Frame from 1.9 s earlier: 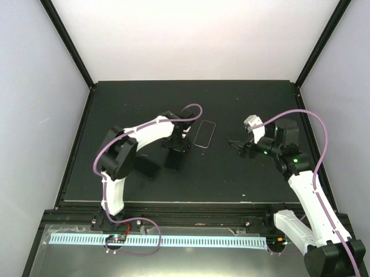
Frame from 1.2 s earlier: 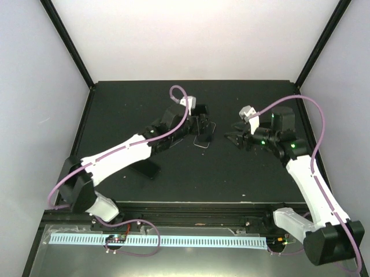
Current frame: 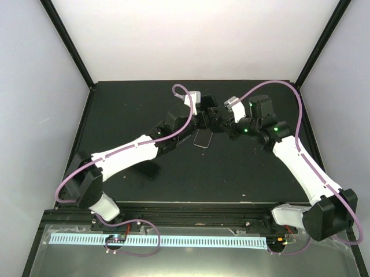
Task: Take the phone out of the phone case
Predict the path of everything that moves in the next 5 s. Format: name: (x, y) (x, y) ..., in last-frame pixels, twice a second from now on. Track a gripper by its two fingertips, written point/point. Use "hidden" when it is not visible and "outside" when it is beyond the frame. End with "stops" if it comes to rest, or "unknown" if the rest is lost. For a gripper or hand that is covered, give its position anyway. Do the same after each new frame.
black phone: (212, 114) (224, 117) (222, 124) (216, 128) (215, 132) (213, 135) (205, 139) (205, 141) (205, 143) (206, 145) (206, 148)
black phone case: (212, 114) (224, 117) (222, 124) (216, 128) (215, 132) (213, 135) (205, 139) (205, 141) (205, 143) (206, 145) (206, 148)
robot's left gripper: (202, 108)/(220, 108) (209, 107)/(211, 108) (219, 111)/(219, 117) (213, 126)/(214, 131) (212, 124)/(213, 127) (212, 128)/(212, 129) (205, 133)/(205, 134) (205, 134)/(205, 135) (205, 136)/(205, 137) (207, 138)/(207, 139) (210, 148)/(209, 149)
robot's right gripper: (220, 123)/(221, 123) (231, 129)/(233, 128) (230, 133)/(231, 133) (226, 138)/(226, 137) (225, 142)/(225, 141) (225, 145)/(225, 139) (227, 164)/(228, 151) (221, 168)/(221, 159) (218, 162)/(218, 159) (220, 163)/(220, 162) (219, 154)/(219, 154)

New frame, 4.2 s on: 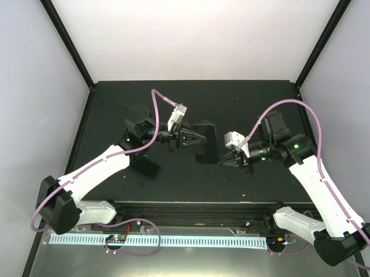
robot's left gripper: (206, 137)/(205, 138) (208, 139)/(207, 140) (209, 148)/(209, 149) (201, 135)/(201, 137) (201, 134)/(201, 136) (204, 136)/(204, 137) (206, 141)/(205, 142) (202, 136)/(202, 137) (201, 133)/(201, 134) (202, 133)/(202, 134) (204, 135)/(203, 137)
robot's right gripper: (219, 162)/(219, 161) (220, 163)/(220, 162) (220, 148)/(220, 147) (221, 166)/(221, 151) (216, 164)/(216, 155) (218, 162)/(218, 160) (222, 158)/(222, 156) (220, 165)/(220, 148) (217, 161)/(217, 154) stops

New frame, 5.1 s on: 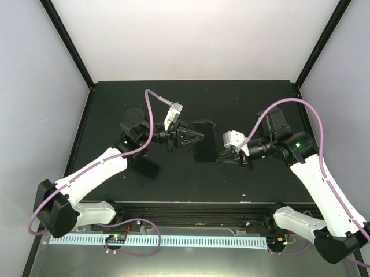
black phone: (203, 142) (206, 145) (208, 148) (206, 142) (205, 132) (213, 124) (222, 126) (233, 135) (232, 139) (229, 140) (228, 142)
black phone case: (203, 142) (206, 145) (208, 148) (206, 142) (205, 132) (213, 124) (222, 126) (233, 135) (232, 139) (230, 140) (230, 141)
robot's left gripper: (204, 136)/(204, 137) (206, 139)/(206, 141) (208, 143)/(208, 144) (208, 139)/(208, 140) (207, 127)/(207, 129) (216, 116)/(216, 117) (213, 114)/(221, 117) (214, 135)/(225, 144) (216, 148)/(227, 161) (218, 150)/(227, 161) (220, 148)/(228, 158)
robot's right gripper: (218, 159)/(218, 155) (220, 162)/(219, 154) (222, 162)/(221, 153) (218, 156)/(220, 144) (213, 143)/(218, 132) (221, 132)/(222, 129) (228, 139)/(228, 139) (236, 147)/(236, 147) (234, 149)/(235, 149) (232, 151)/(232, 151) (231, 153)/(231, 153)

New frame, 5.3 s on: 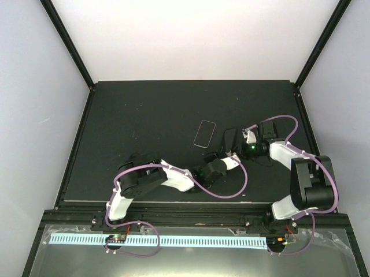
black phone: (228, 143) (226, 142) (224, 140) (217, 138) (201, 137) (185, 135) (184, 135) (187, 133) stops
black phone case: (230, 141) (229, 140) (228, 138) (229, 135) (234, 129) (239, 124) (240, 123) (241, 123) (239, 123) (239, 129) (246, 134)
robot's left gripper: (221, 147)/(228, 157) (227, 151)/(228, 152) (224, 152)/(225, 152) (220, 148)/(221, 149) (198, 140)/(199, 140) (183, 140)/(183, 141) (184, 139)/(184, 140) (187, 136)/(189, 141) (182, 130)/(190, 146) (172, 131)/(189, 143) (152, 142)/(169, 153)
robot's right gripper: (231, 152)/(231, 152) (230, 150)/(230, 150) (229, 149)/(229, 150) (228, 146)/(229, 146) (240, 137)/(240, 137) (243, 135)/(243, 135) (244, 134)/(245, 134) (245, 135)/(245, 135) (243, 135)/(243, 135) (245, 130)/(246, 130) (254, 147)/(255, 147)

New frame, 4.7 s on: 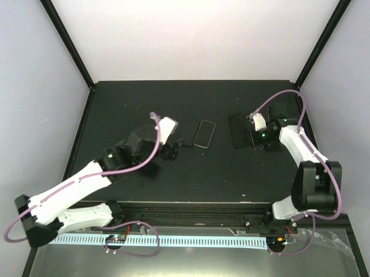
black phone case: (239, 131) (250, 136) (254, 138) (252, 140) (250, 143) (247, 145) stops
black phone in dark case: (144, 166) (144, 166) (144, 166) (144, 166) (144, 166) (144, 166) (144, 166) (144, 166) (147, 166) (155, 166) (161, 166)
robot's left gripper: (166, 130)/(183, 141) (149, 140)/(167, 152) (141, 137)/(161, 147) (139, 136)/(158, 145) (140, 136)/(159, 145) (136, 137)/(156, 143) (130, 154)/(151, 149) (132, 169)/(150, 160) (135, 169)/(151, 158) (144, 165)/(162, 161) (151, 162)/(171, 163)
robot's right gripper: (246, 140)/(247, 139) (257, 145)/(257, 145) (260, 140)/(267, 140) (257, 143)/(268, 141) (251, 140)/(263, 136) (247, 129)/(260, 125) (243, 143)/(254, 136) (241, 144)/(252, 136) stops

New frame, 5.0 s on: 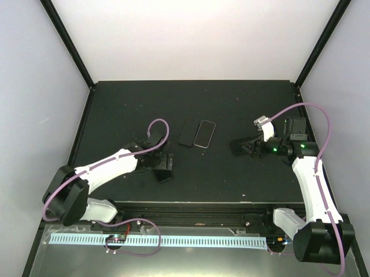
black phone in dark case: (161, 166) (162, 165) (163, 164) (168, 154) (169, 152) (169, 152) (170, 155) (175, 166) stops
robot's left gripper: (151, 163)/(171, 163) (142, 173)/(156, 172) (153, 177)/(157, 177) (172, 153)/(188, 155) (164, 133)/(183, 134) (157, 140)/(174, 138) (157, 150)/(174, 148) (162, 172)/(180, 176) (165, 153)/(183, 160) (166, 155)/(184, 163) (168, 157)/(185, 164)

